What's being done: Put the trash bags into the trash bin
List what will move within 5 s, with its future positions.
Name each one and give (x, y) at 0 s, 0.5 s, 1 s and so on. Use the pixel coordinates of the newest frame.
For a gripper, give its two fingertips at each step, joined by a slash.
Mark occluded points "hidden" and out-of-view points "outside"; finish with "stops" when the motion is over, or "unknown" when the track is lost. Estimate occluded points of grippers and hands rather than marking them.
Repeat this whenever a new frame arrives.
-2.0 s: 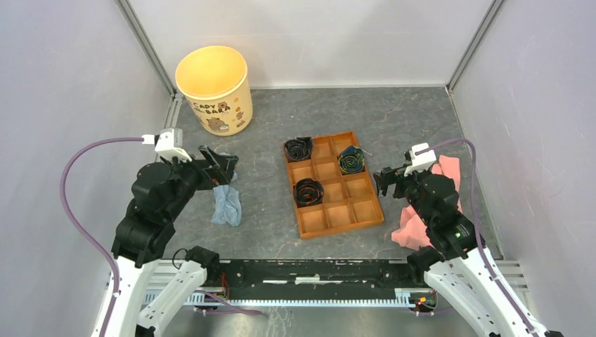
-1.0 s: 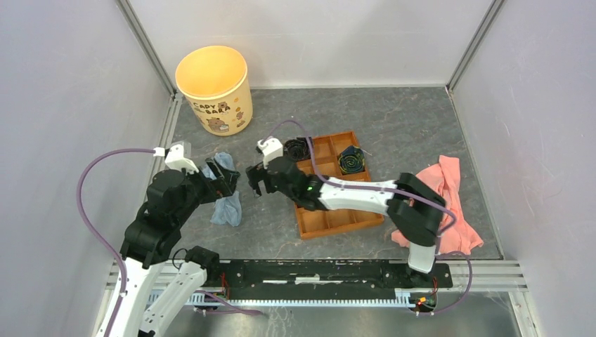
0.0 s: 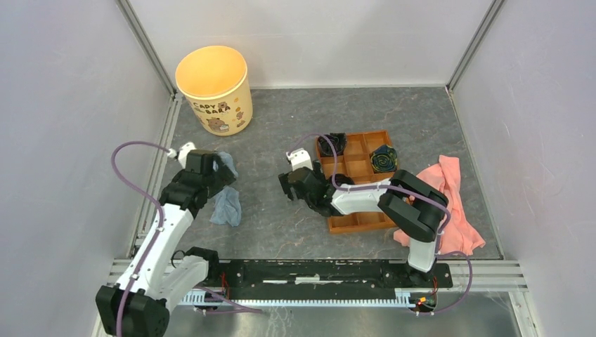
blue plastic trash bag: (225, 193) (225, 193) (241, 182) (258, 177) (266, 175) (271, 173) stops
yellow trash bin: (215, 89) (215, 89) (215, 89) (215, 89) (215, 89) (215, 89) (215, 89) (211, 91) (200, 96) (202, 142) (197, 141)
robot's left gripper: (207, 190)/(229, 175) (211, 201)/(225, 186) (237, 188)/(239, 185) (249, 180)/(249, 179) (242, 180)/(251, 169) (214, 122)/(225, 103) (191, 105)/(196, 86) (196, 106)/(196, 104) (172, 128)/(173, 127) (172, 166)/(173, 164) (164, 162)/(178, 141)
robot's right gripper: (289, 186)/(311, 176) (275, 198)/(294, 182) (270, 212)/(284, 190) (267, 210)/(281, 188) (269, 188)/(269, 188) (285, 185)/(285, 185) (285, 183)/(285, 183) (282, 185)/(282, 185) (281, 187)/(281, 187) (286, 191)/(286, 191) (287, 191)/(287, 191)

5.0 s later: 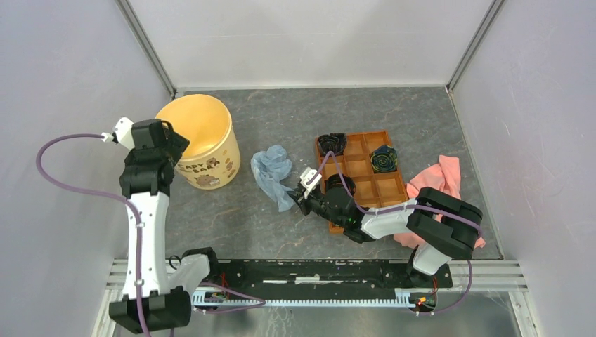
blue plastic trash bag: (272, 174) (273, 175) (274, 175) (275, 173) (276, 170) (275, 158) (273, 134) (277, 134) (275, 169) (283, 185) (288, 190)
robot's left gripper: (163, 162)/(178, 141) (220, 175)/(237, 163) (242, 200)/(258, 193) (275, 209)/(293, 206) (287, 209)/(300, 204) (282, 198)/(282, 198) (253, 178)/(253, 178) (256, 168)/(256, 168) (252, 129)/(252, 129) (243, 211)/(258, 208) (260, 188)/(285, 188)
robot's right gripper: (287, 191)/(287, 191) (289, 192)/(289, 192) (292, 192)/(292, 192) (292, 192)/(292, 192) (291, 193)/(291, 193) (295, 192)/(295, 192) (316, 166)/(316, 166) (313, 145)/(313, 145) (308, 122)/(308, 122) (320, 197)/(320, 197) (313, 199)/(313, 199)

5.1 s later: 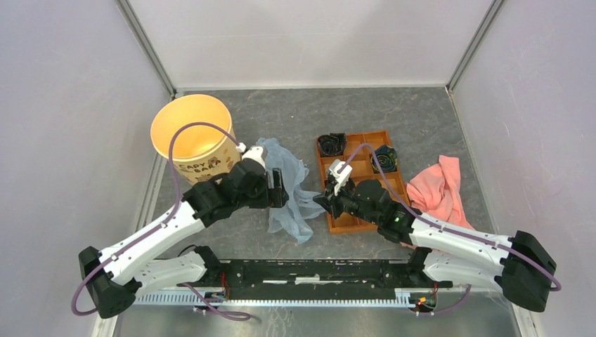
blue plastic trash bag: (289, 191) (285, 189) (282, 190) (278, 196) (293, 180) (302, 116) (290, 101) (289, 138) (292, 156) (291, 159) (290, 163)
robot's left gripper: (263, 196)/(287, 196) (281, 195)/(295, 195) (270, 202)/(270, 202) (267, 207)/(267, 207) (268, 207)/(268, 207) (271, 74)/(271, 74) (261, 178)/(261, 178) (252, 115)/(252, 115) (272, 99)/(272, 99) (257, 187)/(257, 187) (255, 165)/(255, 165)
robot's right gripper: (313, 198)/(313, 198) (314, 196)/(314, 196) (320, 209)/(324, 203) (308, 213)/(321, 190) (310, 189)/(310, 189) (318, 86)/(318, 86) (316, 179)/(316, 179) (326, 113)/(326, 113) (286, 111)/(286, 111) (307, 193)/(307, 193) (301, 167)/(301, 167)

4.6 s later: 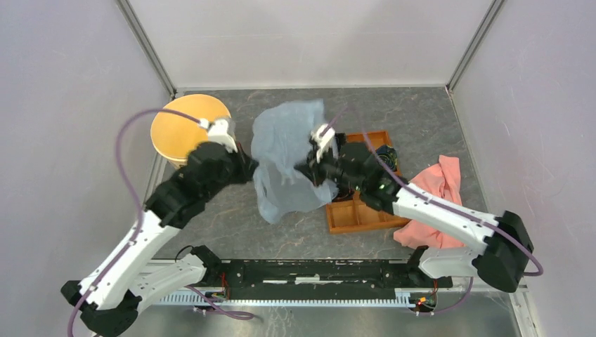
blue plastic trash bag: (291, 160) (290, 167) (290, 181) (288, 184) (285, 184) (284, 183) (284, 184) (284, 184) (286, 174) (290, 122) (281, 118)
robot's left gripper: (257, 162)/(257, 162) (253, 193)/(253, 193) (259, 159)/(259, 159) (248, 179)/(271, 175) (265, 193)/(285, 185) (275, 200)/(283, 197) (270, 193)/(270, 193) (265, 196)/(277, 190) (281, 203)/(292, 200) (270, 83)/(270, 83) (260, 188)/(260, 188)
robot's right gripper: (295, 167)/(295, 167) (308, 194)/(308, 194) (306, 141)/(306, 141) (301, 143)/(301, 143) (295, 147)/(295, 147) (296, 145)/(296, 145) (297, 148)/(297, 148) (297, 150)/(297, 150) (296, 148)/(296, 148) (319, 84)/(319, 84) (312, 183)/(312, 183)

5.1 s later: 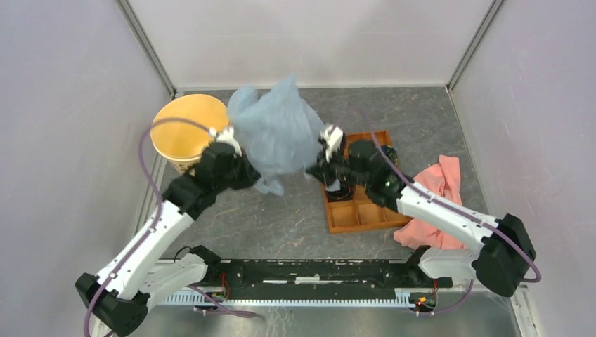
blue plastic trash bag: (277, 132) (278, 119) (291, 112) (292, 146) (295, 164) (295, 165) (296, 167) (297, 171) stops
robot's left gripper: (260, 174)/(260, 174) (266, 169)/(266, 169) (262, 150)/(262, 150) (266, 164)/(266, 164) (270, 166)/(270, 166) (270, 166)/(270, 166) (279, 165)/(279, 165) (282, 167)/(282, 167) (285, 170)/(285, 170) (285, 173)/(285, 173) (274, 177)/(285, 174)
robot's right gripper: (306, 169)/(306, 169) (314, 167)/(314, 167) (318, 145)/(318, 145) (318, 154)/(318, 154) (311, 178)/(328, 160) (321, 189)/(341, 168) (305, 183)/(328, 167) (313, 186)/(339, 170) (308, 189)/(331, 174) (300, 198)/(318, 188) (319, 189)/(319, 189)

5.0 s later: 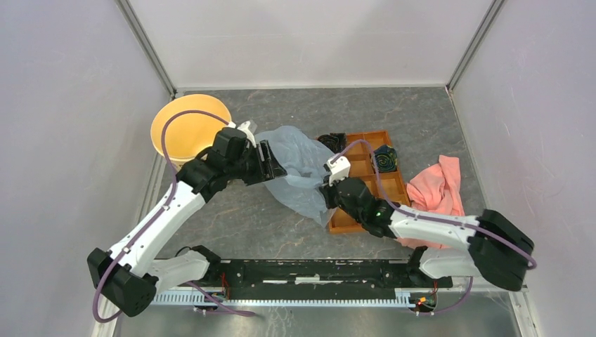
blue plastic trash bag: (298, 172) (305, 186) (339, 175) (344, 164) (353, 149) (338, 136) (302, 125) (292, 127) (277, 120) (253, 134) (278, 143)
yellow trash bin: (196, 141) (196, 141) (196, 141) (199, 156) (236, 165) (257, 168) stops
robot's left gripper: (270, 177)/(286, 172) (220, 125)/(248, 116) (219, 137)/(240, 132) (234, 144)/(236, 143) (282, 164)/(282, 164) (288, 169)/(305, 172) (223, 157)/(241, 165) (163, 148)/(176, 149) (200, 152)/(221, 150) (172, 165)/(185, 166) (172, 155)/(185, 155)
robot's right gripper: (320, 187)/(320, 187) (331, 169)/(331, 169) (347, 149)/(347, 149) (343, 140)/(343, 140) (347, 121)/(347, 121) (356, 98)/(356, 98) (306, 67)/(306, 67) (340, 66)/(340, 66) (289, 71)/(289, 71) (265, 73)/(265, 73) (327, 94)/(327, 94)

